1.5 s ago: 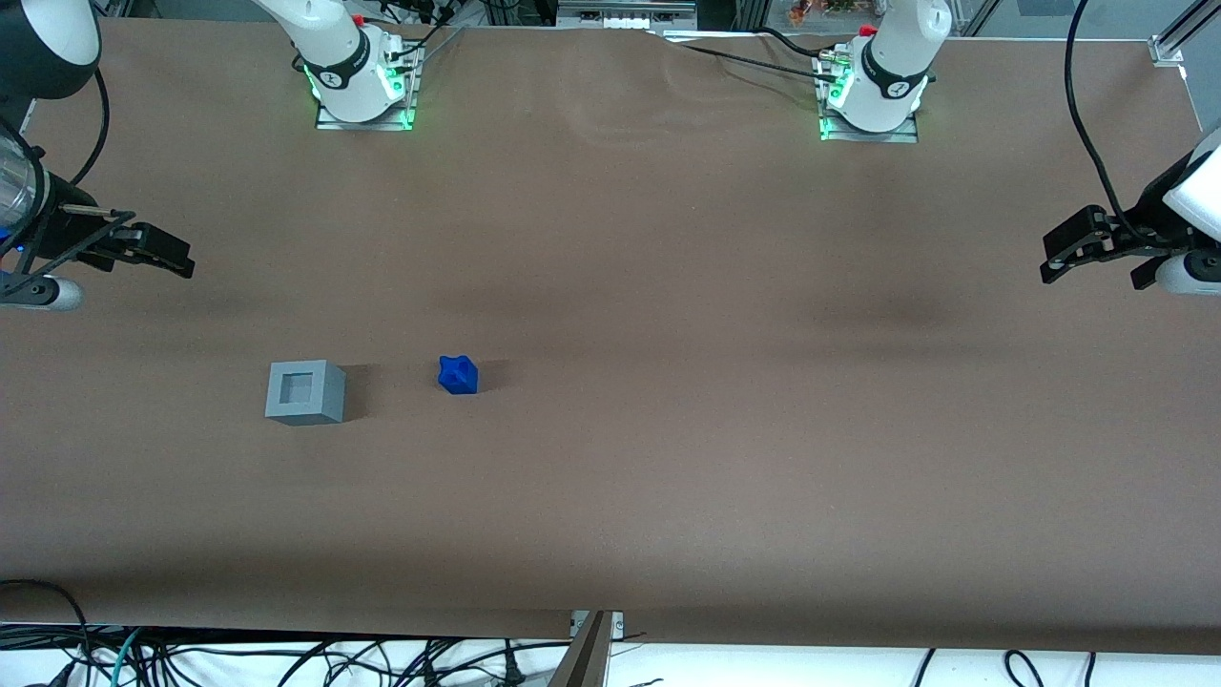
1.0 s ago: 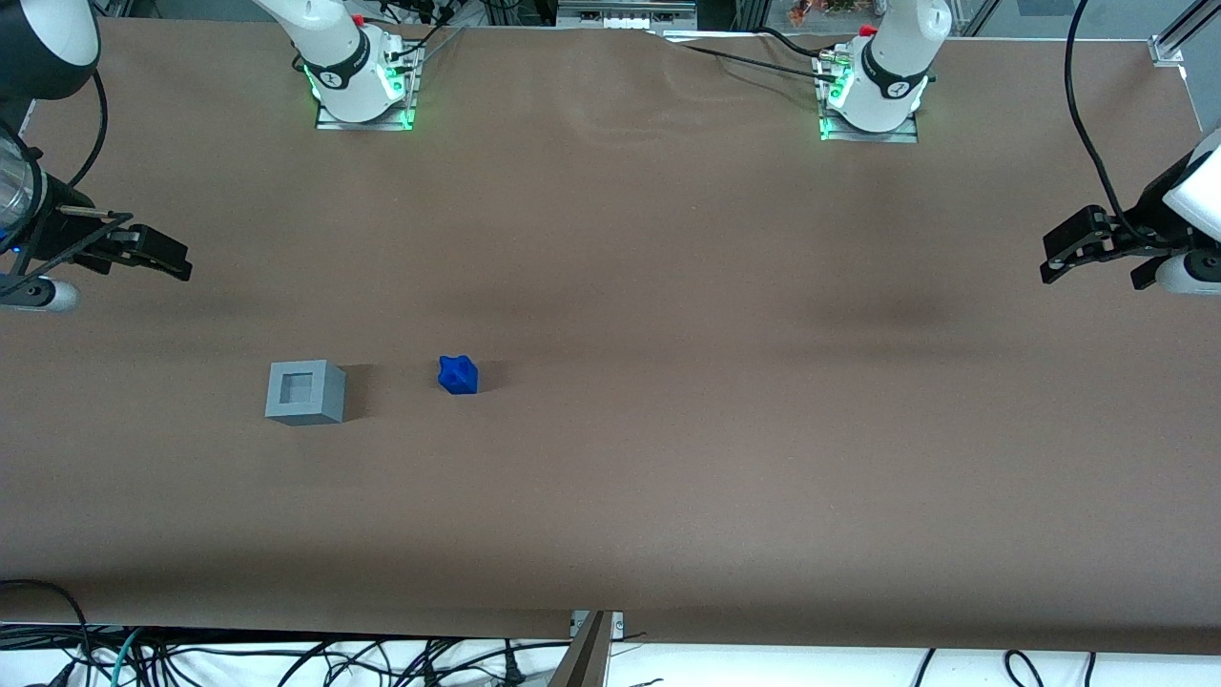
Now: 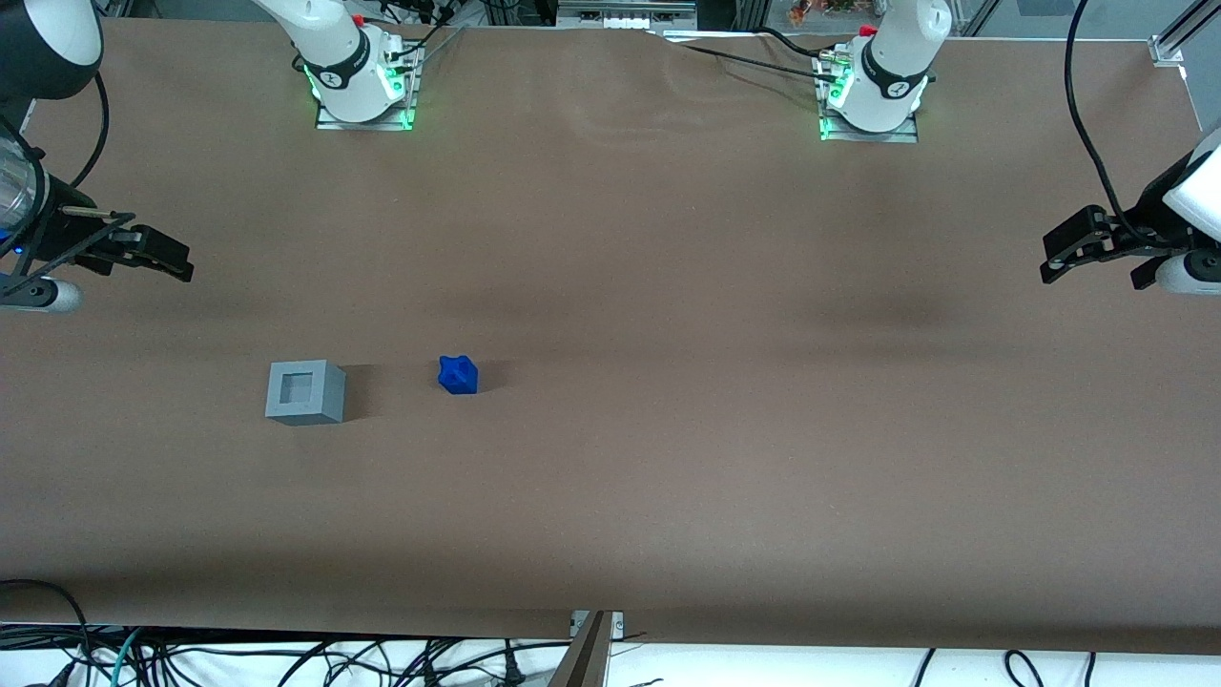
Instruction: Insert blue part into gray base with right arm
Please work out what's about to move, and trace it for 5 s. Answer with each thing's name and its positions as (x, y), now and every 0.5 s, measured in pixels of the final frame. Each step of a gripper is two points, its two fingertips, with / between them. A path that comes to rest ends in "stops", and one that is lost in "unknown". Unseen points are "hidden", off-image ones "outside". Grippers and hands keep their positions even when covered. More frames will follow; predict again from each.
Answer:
gripper: (115, 270)/(187, 275) (115, 270)/(188, 275) (115, 270)/(188, 275) (115, 270)/(188, 275) (173, 294)/(242, 296) (283, 312)/(351, 308) (360, 345)/(422, 343) (391, 361)/(448, 361) (421, 364)/(475, 362) stops

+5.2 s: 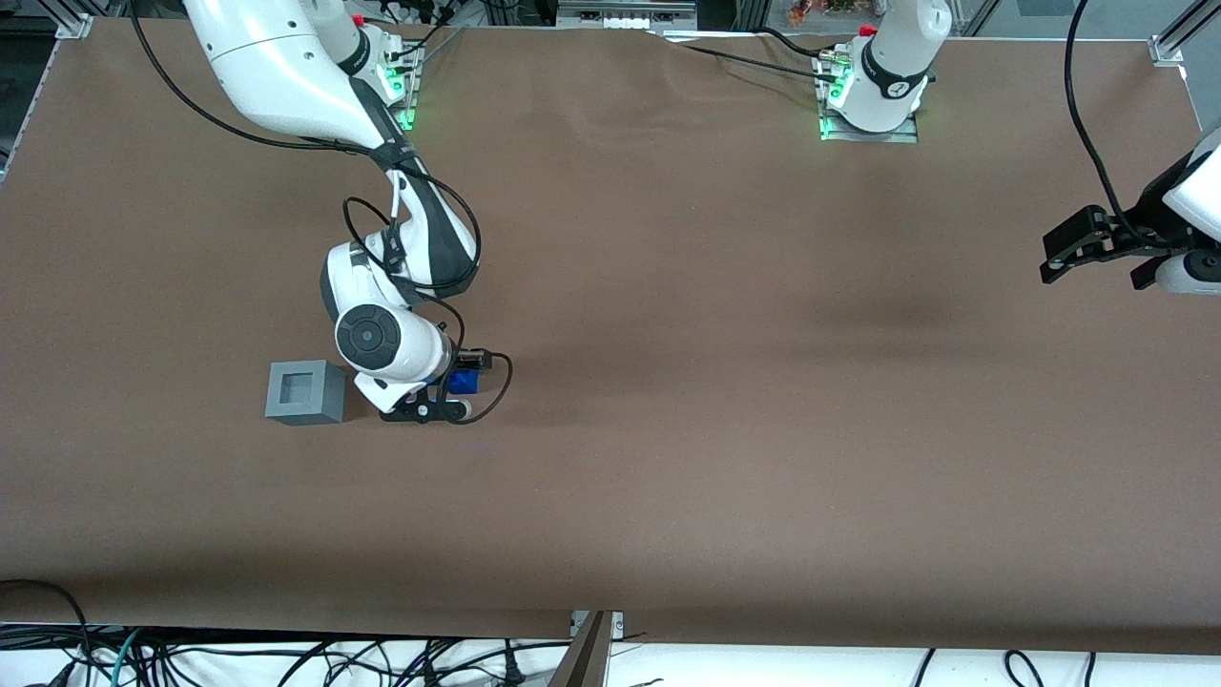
blue part: (458, 374) (458, 374) (406, 375) (335, 376) (290, 373) (276, 374) (276, 376) (280, 378) stops
gripper: (432, 365)/(478, 364) (442, 366)/(469, 365) (413, 372)/(442, 370) (314, 364)/(345, 361) (267, 360)/(299, 357) (254, 362)/(285, 359) (256, 368)/(287, 365) stops

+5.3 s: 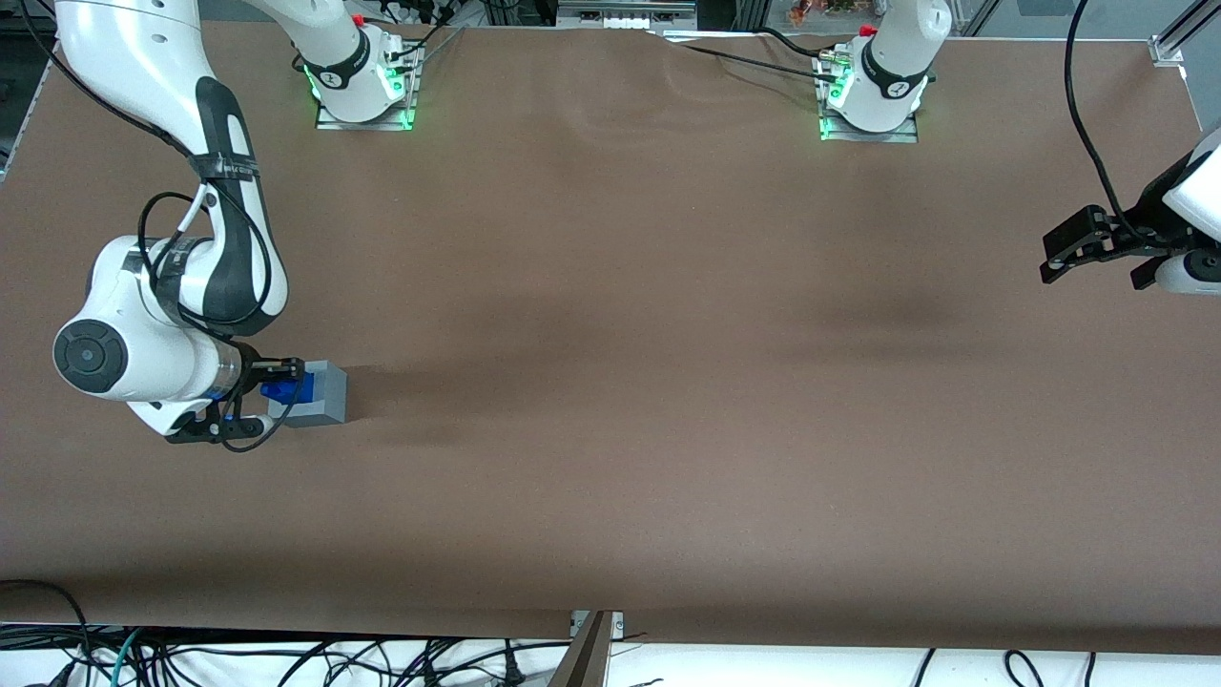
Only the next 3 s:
gripper: (269, 376)/(299, 374) (271, 377)/(301, 375) (247, 384)/(304, 380) (211, 387)/(274, 381) (172, 360)/(241, 351) (69, 327)/(147, 321) (85, 303)/(163, 295)

